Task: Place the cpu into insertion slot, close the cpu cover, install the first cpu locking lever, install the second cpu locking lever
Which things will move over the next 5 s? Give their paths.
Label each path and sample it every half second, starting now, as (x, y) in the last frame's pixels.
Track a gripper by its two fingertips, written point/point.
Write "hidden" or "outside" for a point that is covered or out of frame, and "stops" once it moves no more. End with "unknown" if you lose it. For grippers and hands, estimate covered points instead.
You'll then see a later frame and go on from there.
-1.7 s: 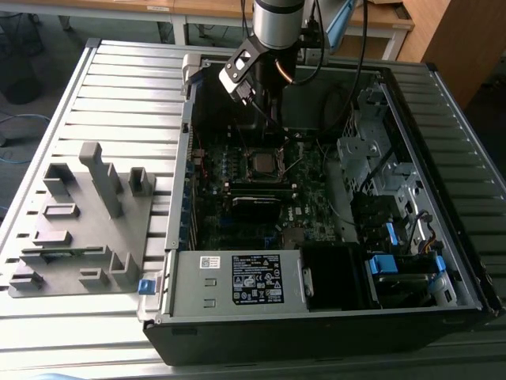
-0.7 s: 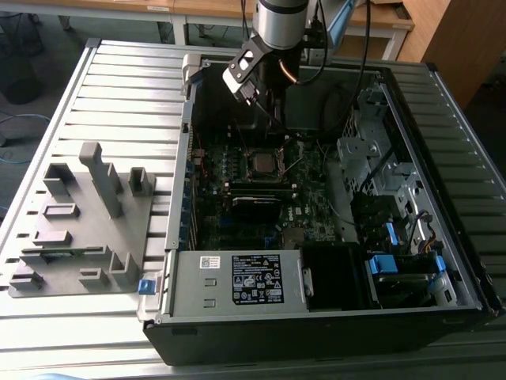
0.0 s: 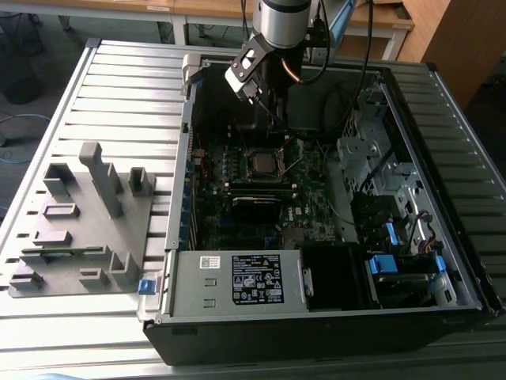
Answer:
gripper: (263, 144)/(263, 144) (263, 144)/(263, 144) (263, 144)/(263, 144) (266, 144)/(266, 144) (271, 144)/(271, 144) stops

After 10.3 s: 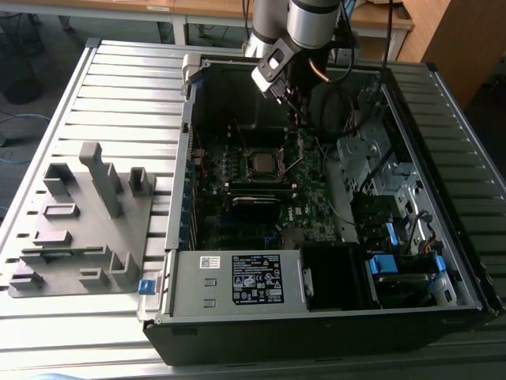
gripper: (285, 143)/(285, 143) (289, 143)/(289, 143) (292, 143)/(292, 143) (295, 143)/(295, 143) (298, 143)/(298, 143) (302, 143)/(302, 143) (307, 144)/(307, 143) (307, 146)/(307, 145) (307, 149)/(307, 149) stops

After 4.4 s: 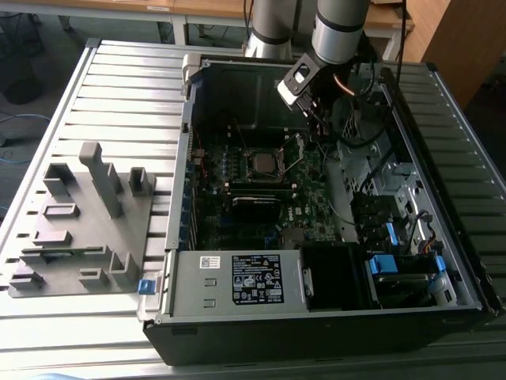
metal CPU socket cover: (292, 154) (292, 154) (292, 154) (292, 154) (289, 152) (283, 151) (277, 150) (271, 157) (265, 163) stops
gripper: (307, 150)/(307, 150) (306, 150)/(306, 150) (306, 150)/(306, 150) (304, 150)/(304, 150) (298, 150)/(298, 150) (288, 150)/(288, 150) (278, 150)/(278, 150) (272, 150)/(272, 150) stops

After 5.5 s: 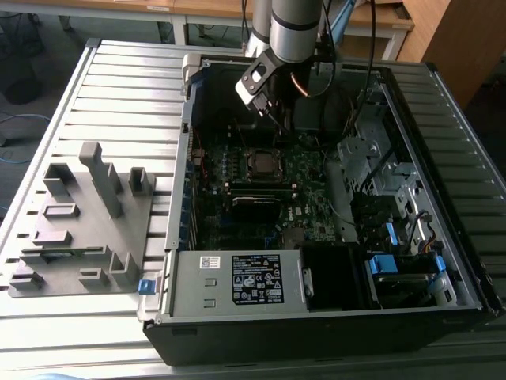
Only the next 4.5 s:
gripper: (271, 150)/(271, 150) (266, 151)/(266, 151) (265, 151)/(265, 151) (265, 151)/(265, 151) (265, 151)/(265, 151) (261, 151)/(261, 151) (256, 154)/(256, 153) (254, 157)/(254, 156) stops

